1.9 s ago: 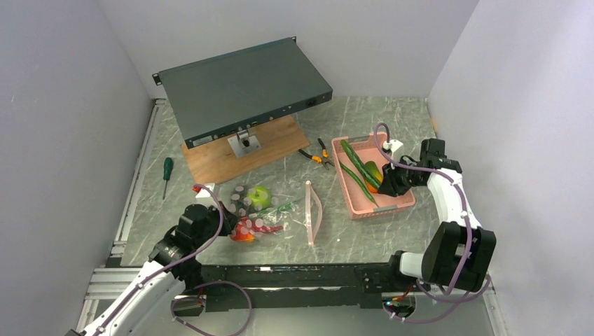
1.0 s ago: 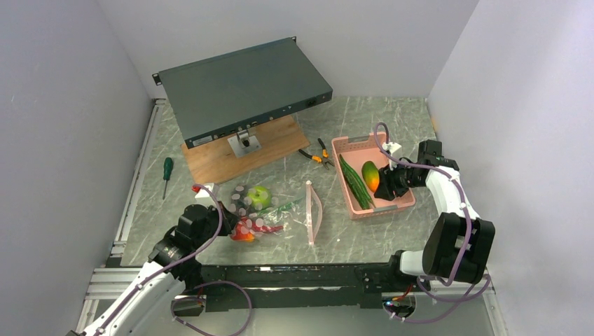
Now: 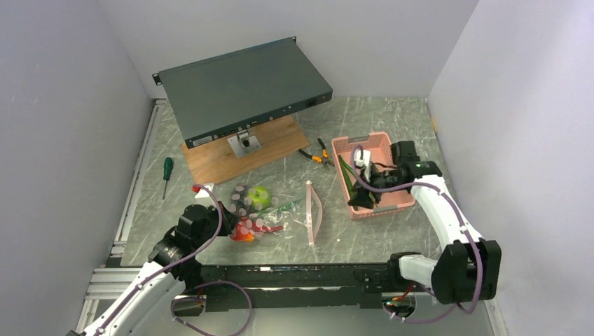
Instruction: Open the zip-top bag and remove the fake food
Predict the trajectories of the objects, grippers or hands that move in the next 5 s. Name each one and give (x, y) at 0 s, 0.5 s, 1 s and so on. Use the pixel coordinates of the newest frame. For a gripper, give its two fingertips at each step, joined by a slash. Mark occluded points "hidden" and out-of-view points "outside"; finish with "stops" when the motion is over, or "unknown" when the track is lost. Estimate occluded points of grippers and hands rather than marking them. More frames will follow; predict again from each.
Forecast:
robot's right gripper: (349, 203)/(351, 191) (330, 217)/(328, 205) (318, 215)/(315, 204) (312, 212)/(308, 199) (305, 213)/(299, 196) (295, 205)/(291, 189) (293, 199)/(292, 195) (294, 209)/(294, 209) (298, 216)/(298, 210) (299, 206)/(298, 198) (300, 205)/(300, 198)

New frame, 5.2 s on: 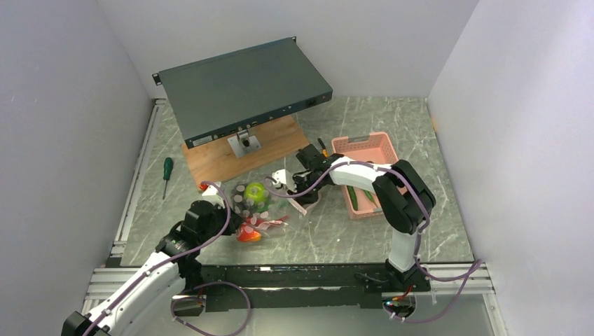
robot's right gripper: (299, 206)/(298, 204) (293, 208)/(292, 199) (295, 202)/(295, 187) (294, 201)/(294, 199) (295, 216)/(295, 214) (295, 229)/(293, 218) (291, 216)/(291, 210) (292, 219)/(293, 212) (291, 221)/(290, 213) (293, 206)/(293, 196) (292, 206)/(292, 201)

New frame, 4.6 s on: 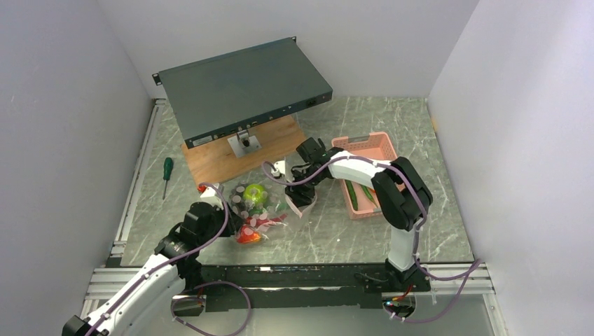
clear zip-top bag: (269, 210) (269, 210) (269, 210) (269, 210) (266, 212) (271, 203) (272, 197) stops
green fake apple: (255, 195) (256, 194) (257, 193) (256, 192) (250, 194) (263, 187) (268, 181) hidden (268, 180) stops
dark fake grapes: (239, 198) (239, 196) (240, 195) (239, 194) (233, 196) (245, 188) (249, 182) (248, 179) (249, 180) stops
orange-red fake fruit: (249, 237) (246, 236) (244, 235) (242, 234) (241, 235) (243, 223) (247, 210) hidden hidden hidden hidden
red fake chili: (265, 221) (262, 220) (259, 220) (257, 219) (256, 221) (256, 211) (257, 204) hidden hidden hidden (258, 201)
long bright green pepper: (266, 210) (271, 210) (276, 211) (279, 212) (276, 215) (281, 214) (281, 210) (280, 210) (280, 211) hidden hidden
robot's left gripper: (240, 220)/(244, 220) (238, 220)/(245, 219) (235, 220)/(247, 219) (236, 216)/(252, 217) (235, 214)/(256, 219) (221, 216)/(244, 215) (253, 215)/(275, 219) (270, 210)/(282, 213) (289, 220)/(289, 220) (299, 226)/(299, 226) (292, 238)/(292, 238)
robot's right gripper: (294, 207)/(293, 197) (291, 207)/(291, 206) (290, 214)/(290, 213) (285, 215)/(285, 214) (282, 218)/(282, 218) (288, 216)/(288, 215) stops

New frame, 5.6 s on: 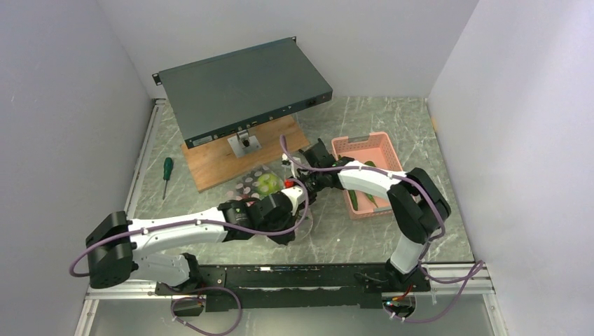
clear zip-top bag: (272, 200) (271, 201) (277, 203) (281, 205) (284, 206) (283, 203) stops
green fake apple: (268, 184) (265, 185) (271, 185) (281, 188) (289, 189) (291, 180) (290, 180) (287, 182) stops
dark fake grapes: (249, 186) (247, 187) (253, 185) (263, 183) (272, 180) (275, 176) (274, 176) (271, 177) stops
red fake chili: (258, 201) hidden (261, 204) (266, 205) (270, 205) (268, 198) stops
long bright green pepper: hidden hidden (291, 212) (299, 216) (305, 220) (305, 221) (305, 221) (306, 220) (309, 208) (329, 210) (339, 205)
robot's left gripper: (294, 237)/(294, 237) (292, 240)/(292, 240) (285, 235)/(285, 235) (274, 227)/(274, 227) (272, 232)/(272, 232) (278, 235)/(278, 235) (281, 232)/(281, 232) (281, 233)/(281, 233) (280, 230)/(280, 230) (276, 222)/(276, 222) (269, 221)/(269, 221)
robot's right gripper: (287, 213)/(288, 213) (287, 214)/(288, 214) (297, 212)/(298, 211) (308, 220)/(308, 219) (315, 222)/(315, 221) (320, 225)/(320, 217) (328, 231)/(329, 220) (330, 222)/(330, 221) (346, 204)/(346, 203) (373, 208)/(373, 207) (382, 210)/(382, 209)

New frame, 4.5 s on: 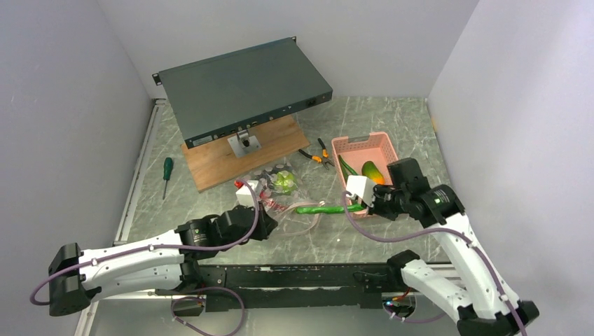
red fake chili: (268, 200) (266, 200) (263, 198) (263, 198) (263, 198) (267, 198) (276, 200) (283, 201) (288, 203) stops
long bright green pepper: (329, 210) (338, 205) (361, 173) (371, 169) (367, 174) (361, 177) stops
robot's left gripper: (276, 222)/(276, 222) (270, 221)/(270, 221) (264, 222)/(264, 222) (265, 222)/(265, 222) (267, 222)/(267, 222) (274, 223)/(274, 223) (290, 225)/(290, 225) (305, 217)/(305, 217) (313, 215)/(313, 215) (262, 211)/(283, 219) (240, 207)/(263, 207)
robot's right gripper: (372, 208)/(372, 207) (381, 210)/(382, 209) (396, 193)/(397, 193) (404, 193)/(405, 193) (395, 198)/(396, 197) (382, 198)/(394, 189) (350, 214)/(354, 190) (328, 210)/(329, 204) (314, 209)/(316, 203) (315, 212)/(317, 203) (316, 215)/(316, 205)

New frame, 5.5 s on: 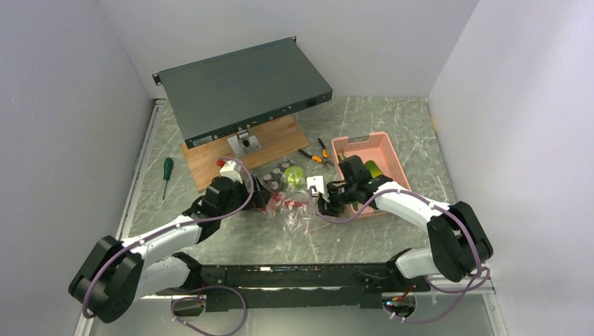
clear zip-top bag: (290, 197) (291, 196) (291, 197) (291, 201) (291, 208) (293, 210) (294, 211) (294, 212) stops
green fake apple: (294, 176) (295, 175) (295, 175) (290, 180) (288, 189) (286, 193) (287, 194) (287, 197) (285, 198) stops
dark fake grapes: (277, 175) (278, 174) (279, 173) (275, 178) (273, 189) (272, 194) (272, 195) (272, 196) (271, 197) stops
orange-red fake fruit: (265, 204) (266, 202) (267, 203) (269, 214) (271, 228) (273, 234) (274, 235) (275, 236) (275, 237) (274, 237) (269, 237)
red fake chili: (288, 201) (287, 200) (287, 200) (287, 207) (288, 219) (290, 223) (290, 225) (287, 227) (286, 227) (288, 226) (290, 223)
robot's left gripper: (251, 194)/(271, 193) (250, 185)/(271, 184) (253, 180)/(274, 182) (268, 197)/(269, 197) (271, 215)/(272, 215) (273, 217)/(274, 217) (274, 218)/(274, 218) (273, 219)/(274, 219) (272, 221)/(273, 220) stops
robot's right gripper: (317, 214)/(316, 204) (317, 213)/(316, 203) (317, 213)/(316, 203) (316, 215)/(315, 203) (311, 227)/(308, 212) (309, 220)/(307, 207) (306, 220)/(306, 212) (306, 224)/(306, 213) (306, 234)/(306, 212) (307, 230)/(306, 226) (307, 228)/(307, 227)

